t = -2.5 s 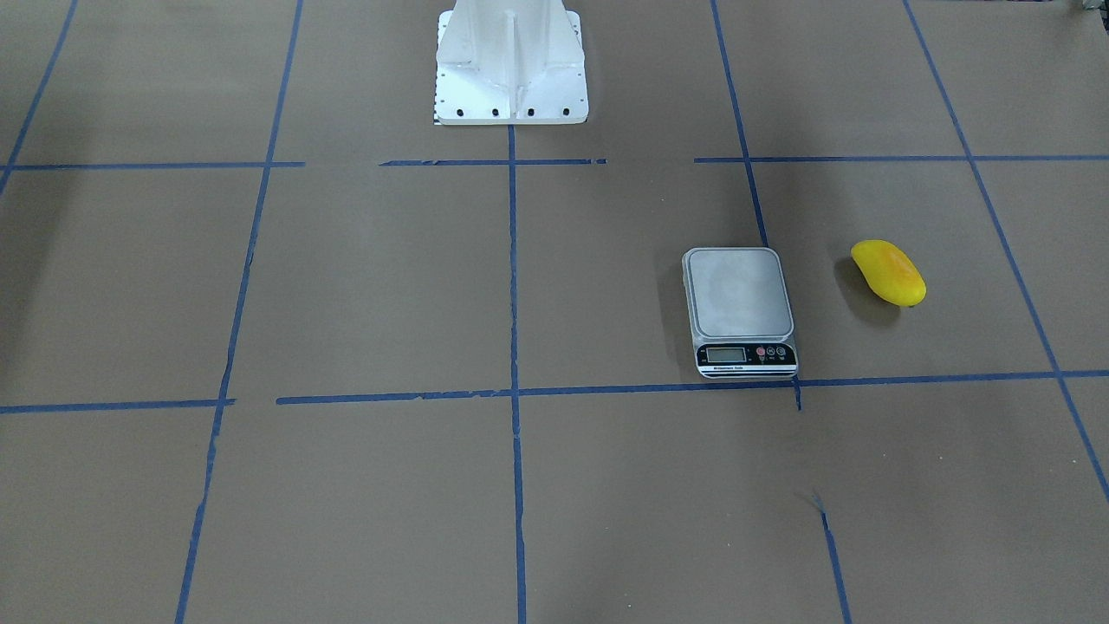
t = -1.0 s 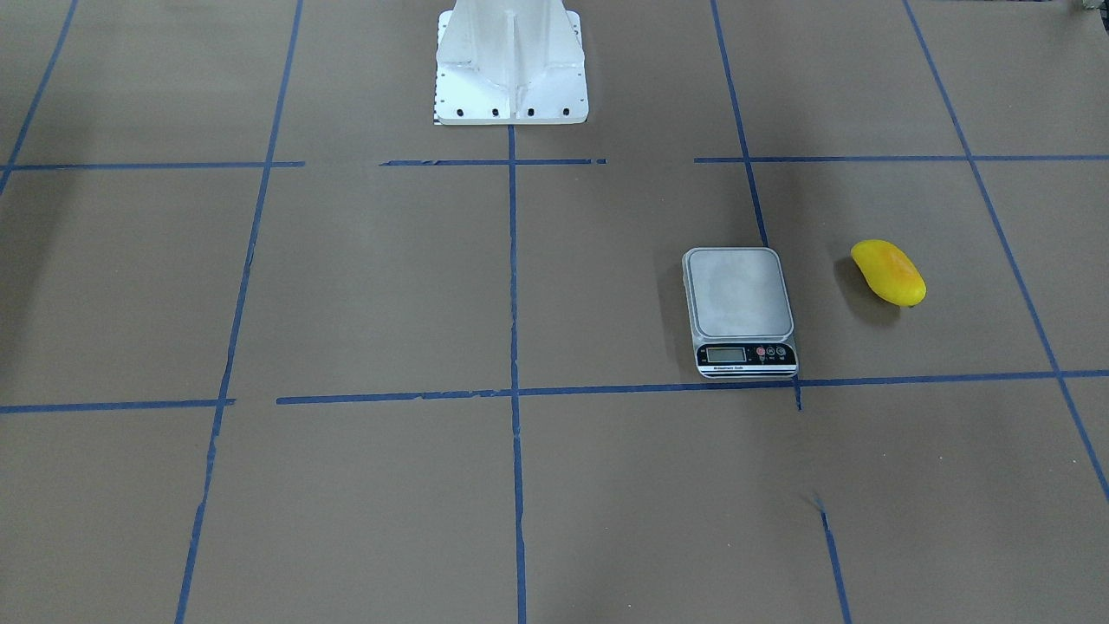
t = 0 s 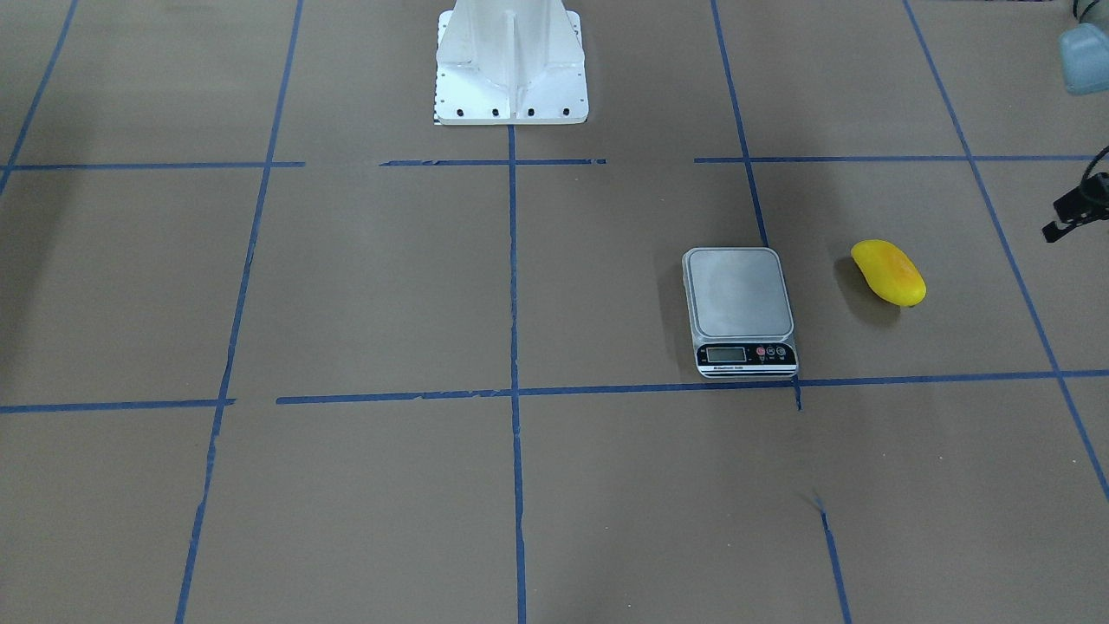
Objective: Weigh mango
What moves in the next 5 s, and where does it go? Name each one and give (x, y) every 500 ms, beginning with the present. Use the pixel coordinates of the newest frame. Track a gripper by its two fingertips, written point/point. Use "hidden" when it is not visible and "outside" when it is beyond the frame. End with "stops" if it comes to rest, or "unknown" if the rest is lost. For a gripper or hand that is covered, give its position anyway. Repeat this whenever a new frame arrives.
yellow mango: (889, 272) (889, 272) (889, 272) (885, 272) (850, 275) (818, 278) (791, 281) (764, 284) (750, 286) stops
robot's left gripper: outside/(1054, 235) (963, 245)/(914, 255) (921, 264)/(872, 277) (908, 268)/(859, 281) (880, 265)/(847, 272) (814, 284)/(776, 289) (771, 290)/(733, 293) (760, 286)/(722, 289) (781, 283)/(722, 286) (966, 279)/(898, 280) outside

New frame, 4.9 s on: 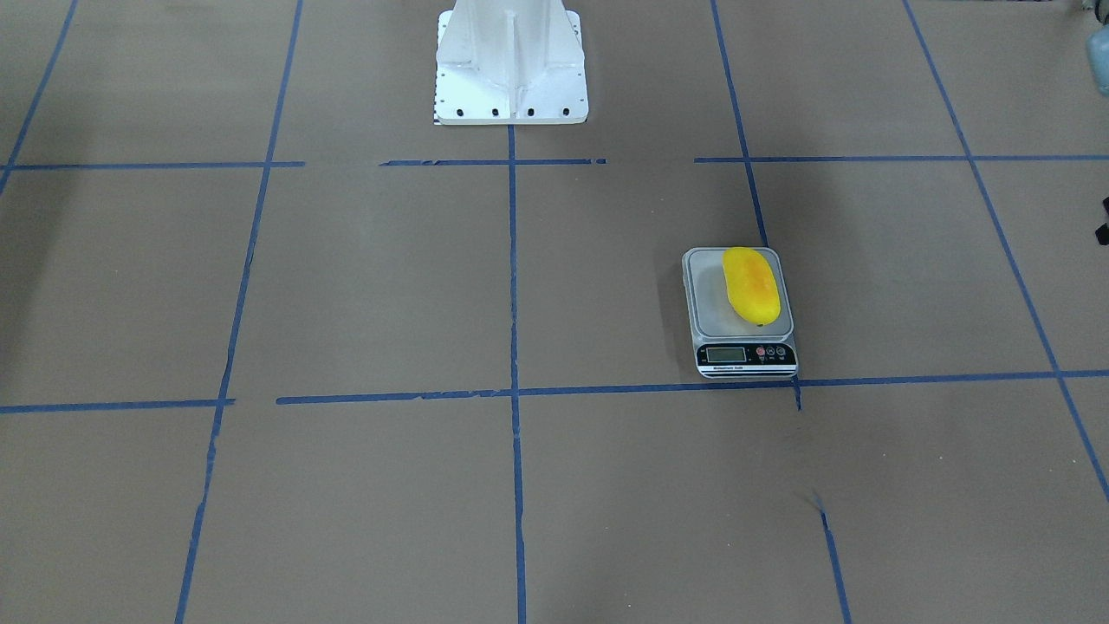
robot's left gripper: outside/(1097, 241) outside outside outside outside stops

